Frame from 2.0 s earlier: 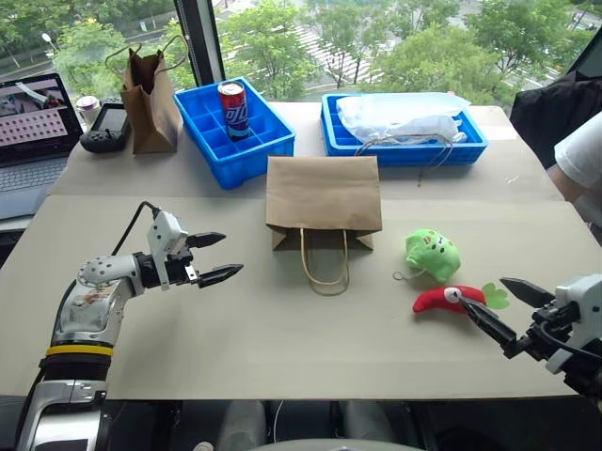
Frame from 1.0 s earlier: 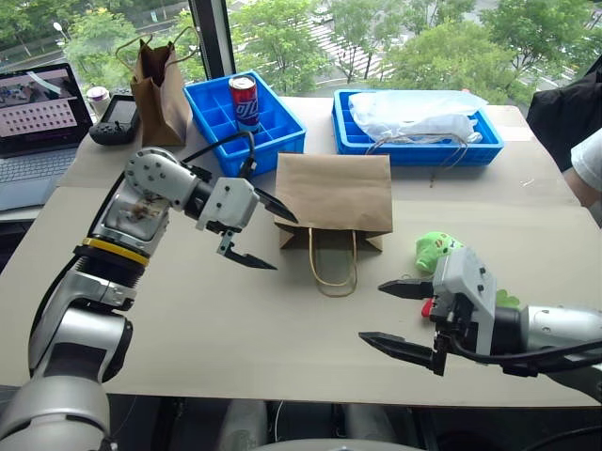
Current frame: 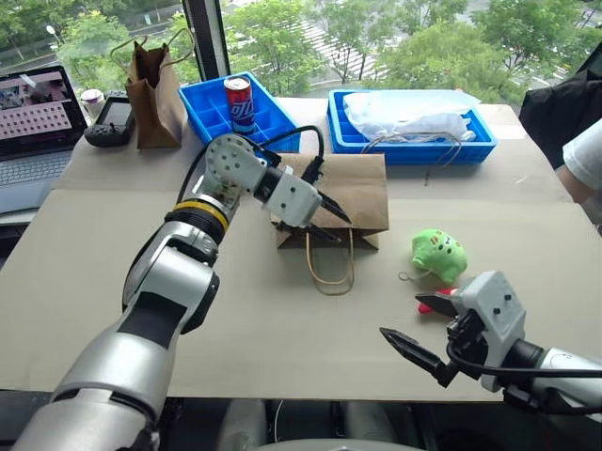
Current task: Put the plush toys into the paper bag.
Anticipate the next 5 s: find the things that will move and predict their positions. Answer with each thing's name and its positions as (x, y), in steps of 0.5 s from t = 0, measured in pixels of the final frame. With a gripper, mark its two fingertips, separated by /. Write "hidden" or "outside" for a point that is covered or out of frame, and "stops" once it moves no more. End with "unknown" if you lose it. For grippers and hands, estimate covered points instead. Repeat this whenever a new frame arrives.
brown paper bag: (330, 202) (333, 203) (338, 203) (355, 212) (359, 216) (360, 218) (361, 220) (359, 219) (358, 218) (354, 228) (325, 241)
red chili plush toy: (466, 302) (468, 303) (469, 303) (467, 301) (468, 302) (470, 303) (472, 305) (467, 300) (464, 295) (404, 287) (364, 247)
left gripper: (352, 224)/(340, 241) (340, 230)/(330, 247) (335, 236)/(329, 245) (365, 241)/(361, 245) (373, 242)/(370, 245) (377, 243)/(375, 247) (380, 245)/(379, 249) (381, 242)/(380, 246) (382, 239)/(381, 242) (385, 253)/(384, 256) (381, 265)/(379, 270)
right gripper: (415, 296)/(379, 329) (418, 298)/(382, 330) (420, 303)/(384, 335) (394, 286)/(363, 303) (392, 278)/(372, 285) (412, 273)/(399, 278) (433, 267)/(425, 270) (472, 287)/(463, 292) (480, 301)/(471, 305) (414, 295)/(407, 300) (362, 254)/(357, 259)

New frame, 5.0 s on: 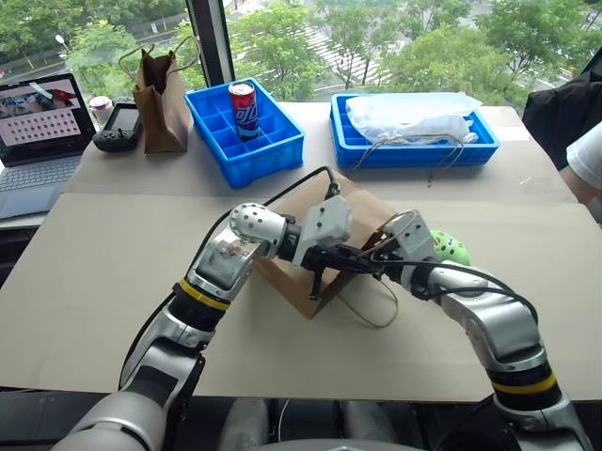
brown paper bag: (325, 241) (307, 234) (304, 229) (305, 224) (300, 219) (289, 221) (296, 225) (297, 225) (296, 225) (294, 225) (296, 220)
red chili plush toy: (364, 247) (335, 244) hidden hidden hidden hidden (329, 234) (331, 235) (331, 233) (330, 230) (340, 224)
green plush toy: (444, 255) (441, 254) (416, 249) (375, 242) (344, 241) (318, 241) (319, 247) (320, 248) (320, 246) (320, 244) (327, 235)
left gripper: (381, 265)/(379, 270) (368, 249)/(367, 253) (370, 239)/(369, 242) (375, 228)/(374, 231) (375, 209)/(374, 213) (364, 216)/(363, 220) (376, 218)/(375, 222) (377, 222)/(376, 225) (377, 217)/(376, 221) (376, 212)/(375, 216) (371, 208)/(370, 211)
right gripper: (362, 254)/(357, 259) (437, 247)/(414, 266) (433, 244)/(412, 253) (386, 236)/(374, 243) (350, 235)/(340, 242) (325, 234)/(316, 241) (400, 248)/(372, 265) (388, 236)/(363, 270) (380, 236)/(357, 269) (373, 236)/(351, 268) (402, 252)/(398, 256)

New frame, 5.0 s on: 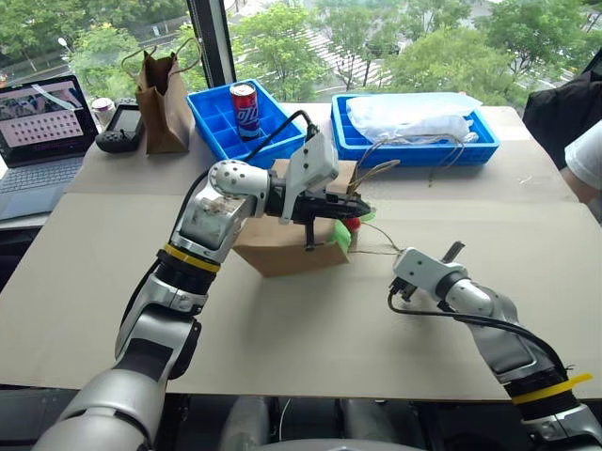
brown paper bag: (296, 220) (315, 223) (323, 213) (314, 218) (309, 218) (313, 218) (311, 218) (309, 219) (309, 219) (310, 221) (318, 221)
red chili plush toy: (340, 224) hidden hidden hidden (317, 218) (316, 218) (315, 218) hidden hidden hidden hidden
left gripper: (371, 208)/(370, 211) (376, 198)/(376, 202) (346, 178)/(346, 181) (329, 160)/(331, 166) (305, 164)/(315, 180) (276, 170)/(295, 197) (272, 229)/(293, 261) (296, 227)/(322, 253) (298, 217)/(330, 239) (303, 222)/(309, 226) (291, 210)/(293, 214)
right gripper: (402, 252)/(398, 256) (405, 139)/(402, 143) (396, 137)/(392, 140) (391, 134)/(383, 143) (391, 143)/(367, 171) (399, 165)/(372, 200) (368, 236)/(365, 240) (317, 224)/(315, 227) (305, 223)/(303, 226) (309, 223)/(307, 226) (356, 214)/(354, 218)

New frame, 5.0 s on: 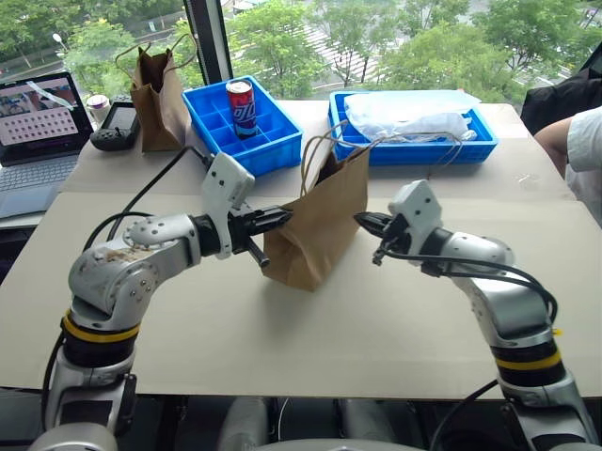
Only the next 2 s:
brown paper bag: (318, 221) (332, 248) (331, 244) (332, 239) (335, 238)
left gripper: (291, 210)/(293, 214) (293, 218)/(294, 223) (289, 216)/(291, 221) (272, 201)/(268, 228) (192, 207)/(204, 234)
right gripper: (356, 214)/(354, 218) (447, 254)/(443, 256) (442, 253)/(438, 256) (434, 255)/(431, 259) (438, 255)/(436, 259)

